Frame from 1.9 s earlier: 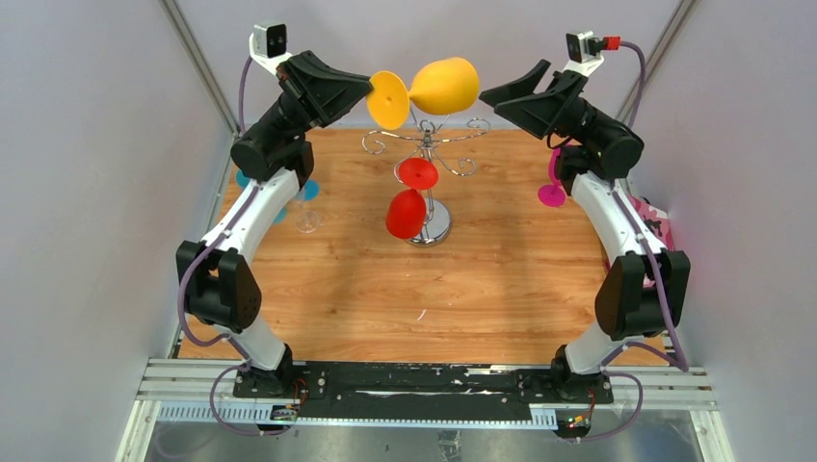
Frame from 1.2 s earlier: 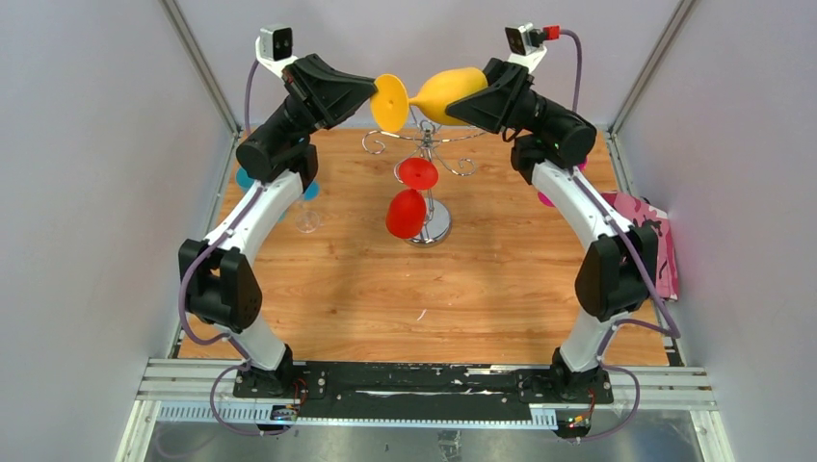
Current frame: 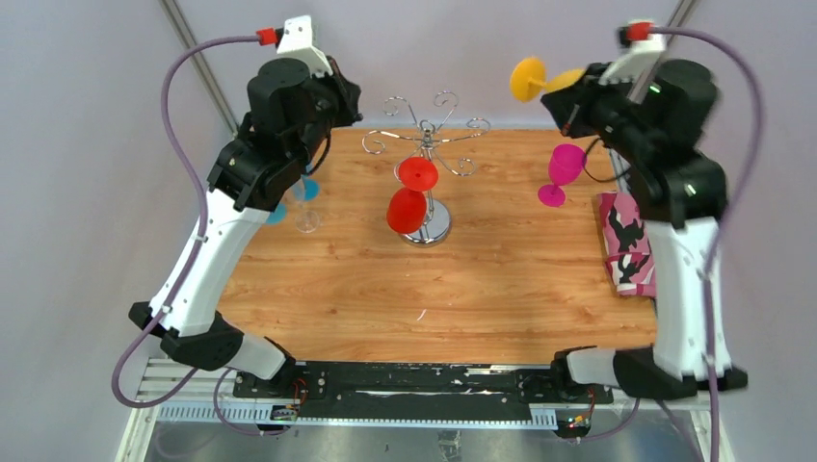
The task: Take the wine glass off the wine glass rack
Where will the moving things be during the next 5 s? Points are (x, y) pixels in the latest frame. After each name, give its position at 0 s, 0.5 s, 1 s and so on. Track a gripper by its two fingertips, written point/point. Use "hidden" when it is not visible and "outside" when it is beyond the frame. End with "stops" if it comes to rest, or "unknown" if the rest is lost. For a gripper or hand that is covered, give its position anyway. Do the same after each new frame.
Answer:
yellow wine glass: (557, 84) (530, 140) (512, 179) (512, 179) (511, 176) (508, 176) stops
robot's left gripper: (356, 87)/(357, 87) (326, 144)/(327, 144) (327, 152)/(328, 152) (337, 150)/(339, 150) (339, 151)/(342, 151) (337, 156)/(340, 156) (339, 156)/(347, 156) (371, 178)/(395, 180) (382, 185)/(404, 188) (354, 184)/(377, 187) (325, 195)/(349, 198)
robot's right gripper: (546, 96)/(546, 96) (517, 163)/(518, 163) (498, 182)/(498, 182) (499, 187)/(499, 187) (499, 173)/(499, 173) (484, 184)/(509, 179) (486, 173)/(512, 168) (517, 129)/(552, 126) (485, 171)/(502, 166) (436, 208)/(441, 205) (417, 184)/(425, 187)

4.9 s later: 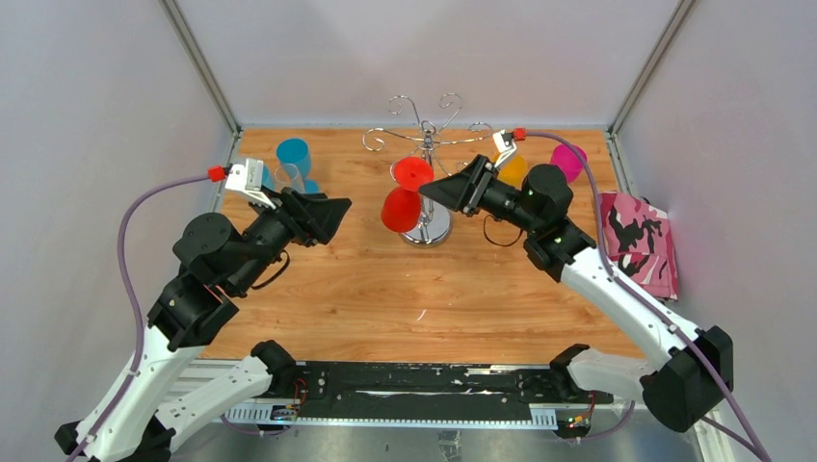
red wine glass: (406, 195) (397, 190) (396, 194) (394, 185) (394, 185) (396, 186) (397, 185) (390, 177) (396, 184) (407, 178) (403, 173)
robot's right gripper: (420, 187)/(427, 190) (415, 180)/(421, 184) (410, 178)/(416, 182) (401, 185)/(408, 189) (403, 194)/(411, 198) (402, 191)/(410, 195) (404, 183)/(411, 187) (401, 177)/(405, 180) stops

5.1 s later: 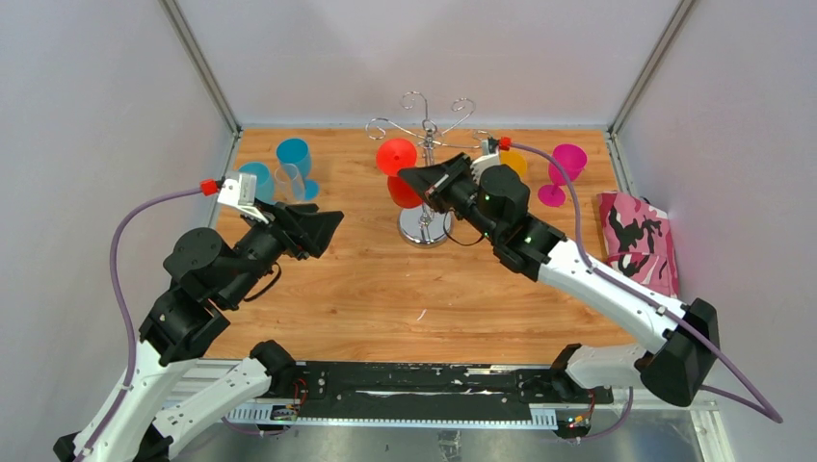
red wine glass: (402, 175) (386, 176) (386, 168) (402, 163) (405, 186) (400, 197) (508, 135) (494, 124) (435, 140) (395, 165) (365, 183)
robot's left gripper: (317, 205)/(342, 209) (319, 206)/(344, 209) (319, 206)/(343, 210) (320, 206)/(344, 209) (320, 205)/(345, 208) (320, 198)/(347, 199) (356, 166)/(380, 171) (399, 124)/(396, 136) (399, 122)/(388, 141) (370, 142)/(357, 167) (332, 187)/(325, 199)
robot's right gripper: (401, 171)/(401, 171) (383, 174)/(383, 174) (380, 164)/(380, 164) (407, 158)/(407, 158) (405, 188)/(405, 188) (404, 208)/(404, 208) (508, 181)/(508, 181) (510, 171)/(510, 171) (453, 188)/(453, 188) (434, 197)/(434, 197) (429, 203)/(429, 203)

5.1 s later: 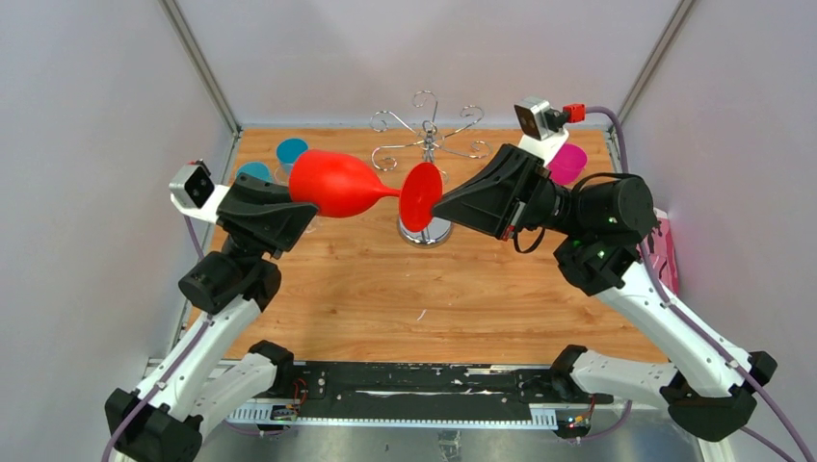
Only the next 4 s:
red wine glass: (356, 186) (322, 200) (266, 174) (282, 223) (308, 229) (323, 222) stops
robot's left gripper: (323, 193)/(318, 204) (311, 207)/(309, 214) (262, 173)/(264, 174) (285, 210)/(290, 209) (317, 226)/(321, 226) (335, 216)/(339, 216) (328, 216)/(343, 214) (279, 164)/(305, 158) (203, 221)/(230, 219)
robot's right gripper: (423, 201)/(423, 201) (402, 188)/(402, 188) (411, 204)/(418, 193) (496, 189)/(525, 173) (494, 196)/(535, 186) (507, 196)/(552, 189) (504, 199)/(549, 192) (507, 200)/(552, 193) (523, 204)/(568, 197)

